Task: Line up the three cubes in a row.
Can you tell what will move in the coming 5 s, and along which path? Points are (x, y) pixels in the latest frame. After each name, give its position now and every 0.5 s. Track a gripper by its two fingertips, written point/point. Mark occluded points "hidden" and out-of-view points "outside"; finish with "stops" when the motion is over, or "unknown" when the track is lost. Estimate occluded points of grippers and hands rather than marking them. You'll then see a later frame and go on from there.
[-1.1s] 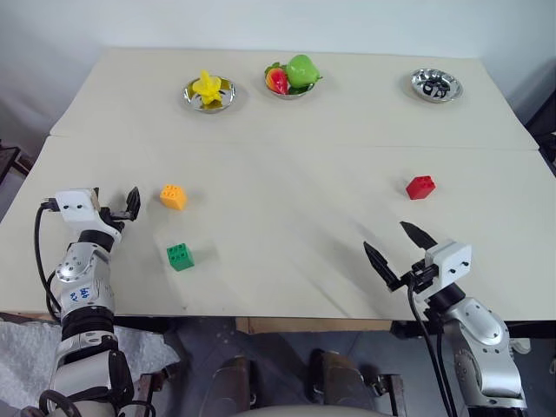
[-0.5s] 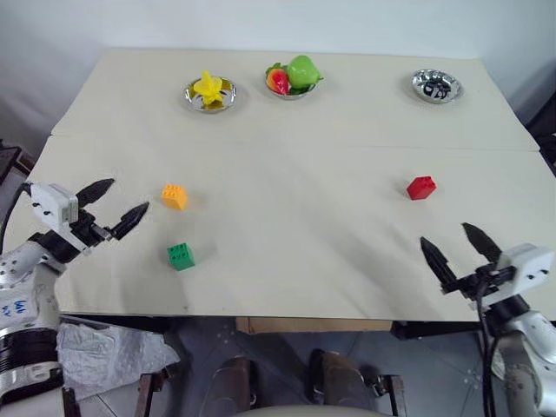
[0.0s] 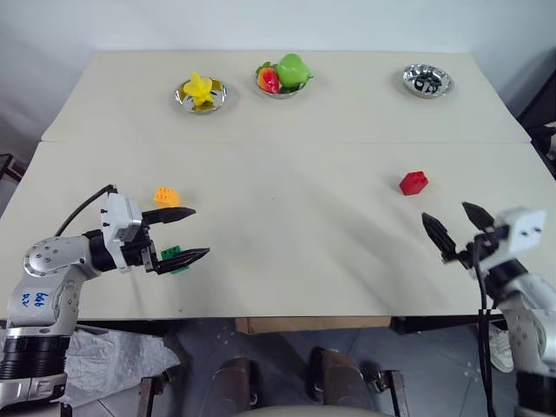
red cube: (414, 183) (419, 184) (396, 187) (352, 205) (328, 224) (328, 226) (334, 227) (332, 227) (340, 228) stops
green cube: (175, 260) (178, 258) (174, 259) (171, 261) (171, 262) (172, 263) (177, 260) (180, 257) (223, 233) (272, 218) (274, 221)
left gripper: (195, 211)/(210, 249) (211, 213)/(223, 252) (206, 212)/(220, 251) (200, 214)/(217, 252) (186, 207)/(207, 244) (160, 215)/(183, 250) (135, 253)/(156, 286) (171, 248)/(187, 272) (216, 225)/(231, 242) (272, 208)/(277, 228) (284, 200)/(284, 232)
right gripper: (422, 212)/(462, 202) (403, 179)/(433, 173) (385, 192)/(402, 181) (346, 213)/(356, 195) (330, 231)/(330, 203) (332, 242)/(326, 202) (333, 271)/(324, 224) (347, 283)/(341, 236) (362, 285)/(365, 239) (366, 279)/(377, 235) (359, 277)/(371, 234)

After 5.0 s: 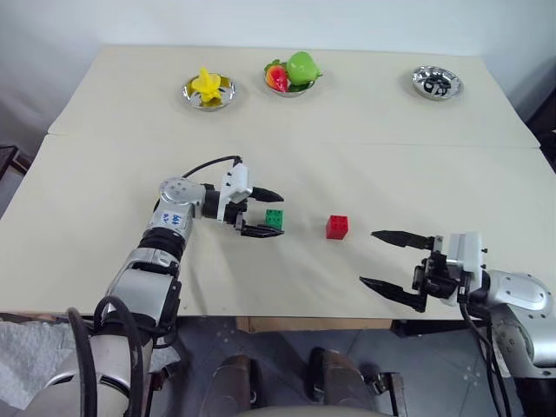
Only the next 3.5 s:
orange cube: hidden hidden hidden (163, 201) (174, 205) (222, 231) (220, 226) (219, 222)
left gripper: (284, 200)/(284, 232) (234, 198)/(245, 226) (174, 201)/(199, 222) (132, 204)/(164, 216) (166, 206)/(182, 214) (218, 226)/(222, 244) (216, 221)/(219, 241) (214, 214)/(215, 241)
right gripper: (359, 277)/(371, 234) (348, 271)/(357, 225) (340, 266)/(347, 219) (335, 262)/(341, 216) (341, 266)/(351, 221) (356, 270)/(367, 226) stops

